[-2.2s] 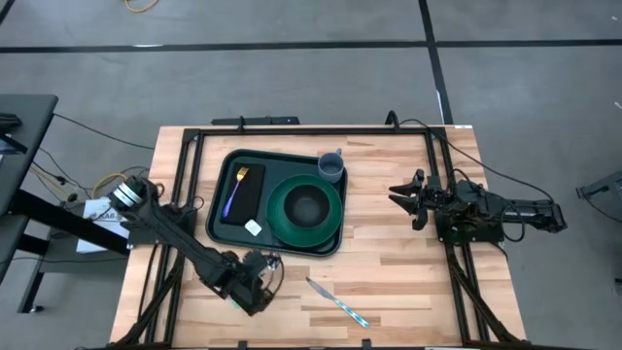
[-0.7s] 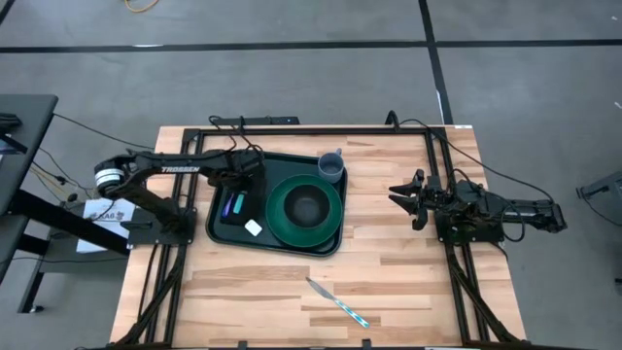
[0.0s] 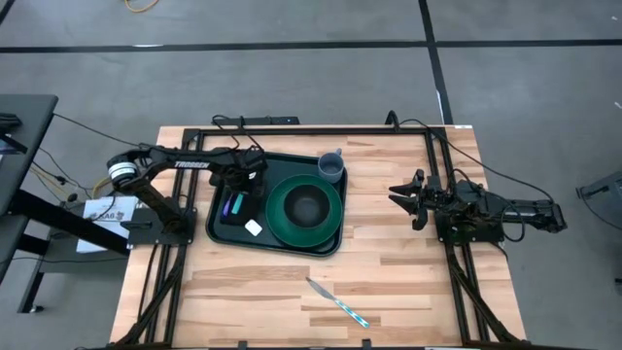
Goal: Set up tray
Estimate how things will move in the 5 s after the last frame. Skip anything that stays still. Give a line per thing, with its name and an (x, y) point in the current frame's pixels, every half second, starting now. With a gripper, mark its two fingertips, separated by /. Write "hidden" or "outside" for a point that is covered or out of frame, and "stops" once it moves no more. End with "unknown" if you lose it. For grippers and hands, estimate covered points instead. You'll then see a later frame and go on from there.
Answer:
robot's left gripper: (244, 190)/(245, 190) (242, 186)/(253, 189) (262, 170)/(272, 173) (289, 182)/(296, 188) (298, 217)/(296, 229) (296, 246)/(288, 259) (311, 264)/(303, 276) (329, 285)/(321, 298) (343, 291)/(336, 303) (340, 301)/(332, 312) (341, 298)/(337, 305)

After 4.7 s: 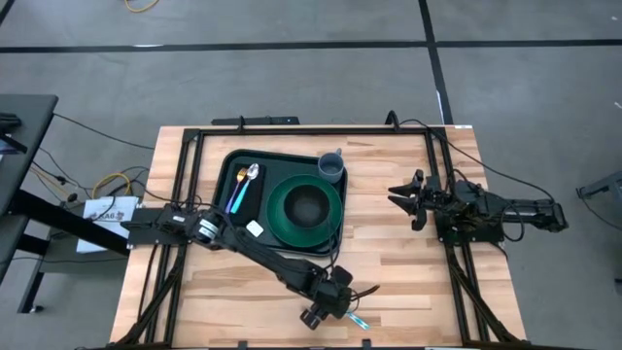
knife with blue patterned handle: (337, 302) (337, 303) (331, 295) (322, 286) (306, 279) (299, 283) stops
robot's left gripper: (343, 299)/(336, 309) (338, 300)/(336, 304) (331, 295)/(331, 295) (320, 285)/(320, 285) (300, 276)/(300, 276) (298, 278)/(298, 278) (315, 271)/(315, 271) (353, 230)/(353, 230) (359, 213)/(359, 213) (349, 198)/(349, 198) (317, 204)/(317, 204)
robot's right gripper: (388, 197)/(388, 190) (388, 197)/(388, 190) (388, 197)/(388, 190) (388, 197)/(388, 190) (388, 197)/(388, 190) (388, 197)/(388, 190) (388, 197)/(388, 190) (388, 197)/(388, 190) (392, 188)/(391, 185) (397, 182)/(395, 180) (371, 193)/(370, 189)

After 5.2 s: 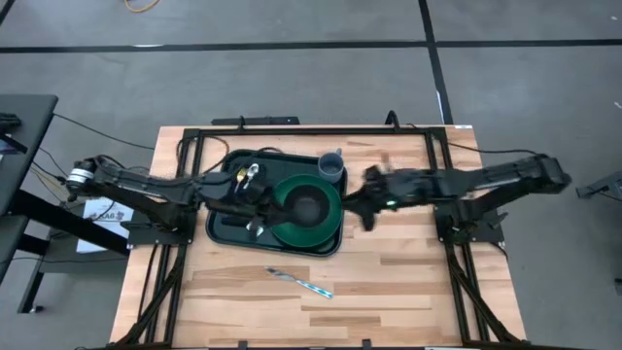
knife with blue patterned handle: (299, 283) (299, 283) (299, 283) (299, 283) (299, 283) (299, 282) (299, 281) (298, 281) (282, 278) (264, 261) (258, 219)
robot's left gripper: (299, 214)/(299, 214) (260, 222)/(260, 222) (259, 233)/(259, 233) (259, 234)/(259, 234) (259, 235)/(259, 235) (259, 235)/(259, 235) (259, 236)/(259, 236) (258, 236)/(258, 236) (245, 220)/(245, 220) (240, 212)/(240, 212) (237, 185)/(237, 185)
robot's right gripper: (341, 205)/(342, 200) (316, 244)/(319, 240) (311, 289)/(316, 279) (313, 289)/(315, 279) (309, 288)/(311, 279) (309, 294)/(311, 285) (310, 286)/(311, 282) (309, 284)/(310, 283) (298, 287)/(298, 286) (267, 275)/(268, 274) (270, 235)/(270, 235)

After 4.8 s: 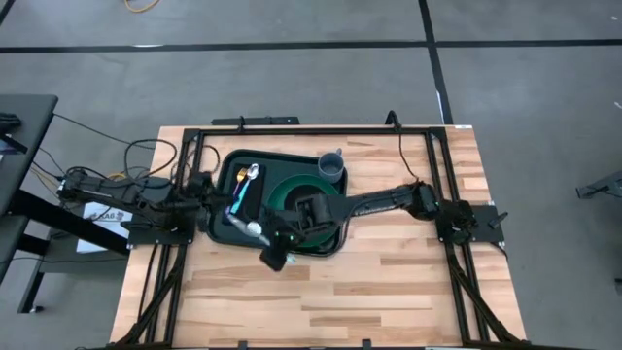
knife with blue patterned handle: (259, 237) (255, 193) (257, 183) (254, 183) stops
black bowl: (306, 205) (306, 205) (306, 205) (296, 207) (287, 209) (287, 211) (290, 215) (291, 218) stops
robot's left gripper: (240, 199)/(240, 199) (234, 175)/(234, 175) (234, 175)/(234, 175) (234, 176)/(234, 176) (235, 180)/(235, 180) (235, 181)/(235, 181) (236, 182)/(236, 182) (236, 182)/(236, 182) (236, 182)/(236, 182) (241, 200)/(241, 200) (259, 233)/(259, 233)
robot's right gripper: (271, 249)/(271, 249) (260, 207)/(261, 207) (253, 190)/(254, 191) (246, 203)/(246, 203) (249, 193)/(249, 193) (248, 196)/(249, 196) (245, 192)/(251, 195) (238, 180)/(244, 181) (241, 216)/(244, 209) (280, 243)/(279, 234) (319, 234)/(318, 227)

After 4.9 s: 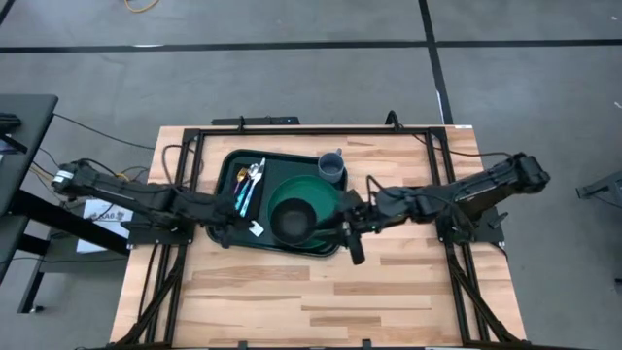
black bowl: (293, 221) (293, 221) (297, 217) (303, 212) stops
robot's left gripper: (255, 224)/(255, 224) (274, 245)/(274, 245) (291, 230)/(291, 230) (290, 222)/(290, 222) (269, 174)/(269, 174) (268, 170)/(268, 170) (268, 172)/(268, 172) (269, 176)/(269, 176) (240, 188)/(240, 188) (200, 197)/(200, 197) (217, 203)/(217, 203)
robot's right gripper: (312, 237)/(311, 229) (331, 235)/(330, 228) (340, 238)/(339, 231) (353, 253)/(350, 244) (394, 248)/(388, 241) (414, 234)/(408, 226) (397, 235)/(393, 227) (388, 228)/(386, 220) stops

